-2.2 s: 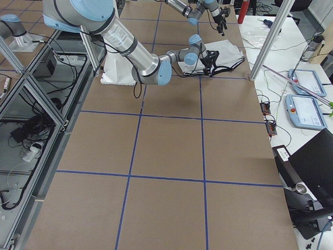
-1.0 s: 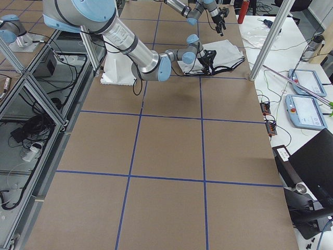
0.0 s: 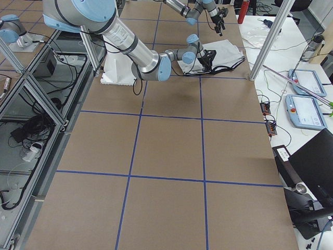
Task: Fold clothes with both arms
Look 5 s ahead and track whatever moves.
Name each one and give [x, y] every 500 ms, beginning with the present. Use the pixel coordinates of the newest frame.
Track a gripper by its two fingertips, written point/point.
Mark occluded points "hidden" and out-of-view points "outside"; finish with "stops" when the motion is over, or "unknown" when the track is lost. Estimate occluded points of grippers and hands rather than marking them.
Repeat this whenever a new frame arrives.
grey shirt with black trim: [214, 58] [207, 63] [201, 67] [194, 71] [194, 73] stops
robot's right gripper: [212, 73]/[212, 73] [208, 69]/[208, 69] [194, 71]/[194, 72] [181, 81]/[181, 81] [183, 84]/[182, 84] [185, 84]/[185, 85] [184, 76]/[183, 82] [177, 73]/[176, 80] [171, 78]/[172, 84] [171, 81]/[172, 86] [171, 91]/[173, 96]

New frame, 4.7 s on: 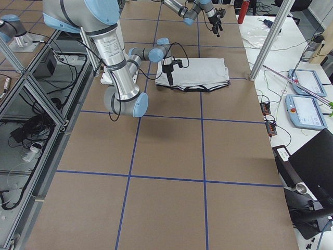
robot's left gripper: [221, 32]/[218, 37] [221, 32]/[218, 38] [219, 32]/[217, 37] [199, 36]/[197, 38] [179, 43]/[179, 44] [168, 51]/[170, 51] [163, 56]/[165, 56] [160, 58]/[162, 59] stops
robot's right gripper: [171, 85]/[172, 90] [172, 92]/[174, 97] [177, 80]/[178, 88] [174, 73]/[171, 83] [167, 68]/[162, 79] [164, 73]/[158, 84] stops

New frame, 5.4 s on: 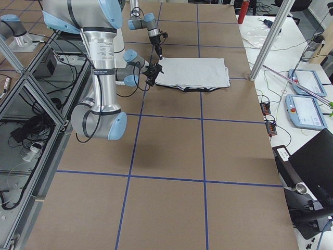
grey shirt with black trim: [194, 74] [194, 74] [194, 74] [194, 74] [193, 74] [192, 74] [192, 74] [193, 74] [193, 74] [190, 73] [184, 74]
robot's left gripper: [161, 60]/[162, 60] [162, 60]/[162, 60] [162, 60]/[162, 60] [162, 60]/[162, 60] [162, 60]/[162, 60] [162, 60]/[162, 60] [162, 60]/[162, 60] [162, 60]/[162, 60] [162, 60]/[162, 60] [160, 53]/[160, 53] [154, 41]/[154, 41]
robot's right gripper: [163, 74]/[158, 85] [164, 71]/[158, 80] [166, 71]/[160, 79] [166, 76]/[159, 83] [163, 76]/[157, 83] [161, 76]/[155, 84] [163, 77]/[157, 84] [165, 76]/[161, 81] [165, 77]/[164, 78] [162, 70]/[161, 71] [151, 57]/[150, 58]

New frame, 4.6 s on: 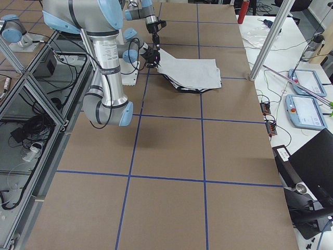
grey shirt with black trim: [189, 72] [183, 74] [177, 76] [180, 76] [182, 77] stops
robot's left gripper: [159, 51]/[159, 51] [153, 40]/[153, 40] [163, 46]/[163, 46] [182, 51]/[182, 51] [187, 57]/[187, 57] [190, 56]/[190, 58] [192, 50]/[191, 54] stops
robot's right gripper: [160, 67]/[159, 68] [150, 56]/[150, 58] [163, 64]/[162, 65] [180, 74]/[179, 75] [188, 77]/[187, 78] [192, 75]/[189, 80] [189, 66]/[184, 75] [185, 72]/[179, 80] [204, 81]/[199, 88] [221, 83]/[216, 90] [212, 79]/[208, 86]

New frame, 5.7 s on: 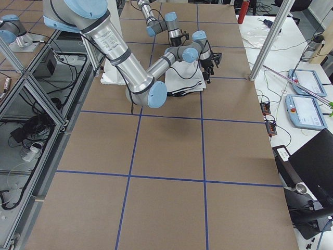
robot's left gripper: [181, 60]/[181, 63] [183, 67]/[184, 69] [196, 69]/[197, 71] [210, 61]/[213, 64] [207, 47]/[207, 51] [199, 20]/[196, 26] outside/[191, 3] outside outside/[183, 0] outside/[181, 0] outside
robot's right gripper: [212, 75]/[209, 83] [213, 77]/[211, 85] [213, 78]/[210, 87] [213, 79]/[210, 88] [210, 77]/[209, 87] [211, 84]/[214, 94] [206, 119]/[211, 133] [179, 155]/[181, 172] [173, 160]/[174, 178] stops

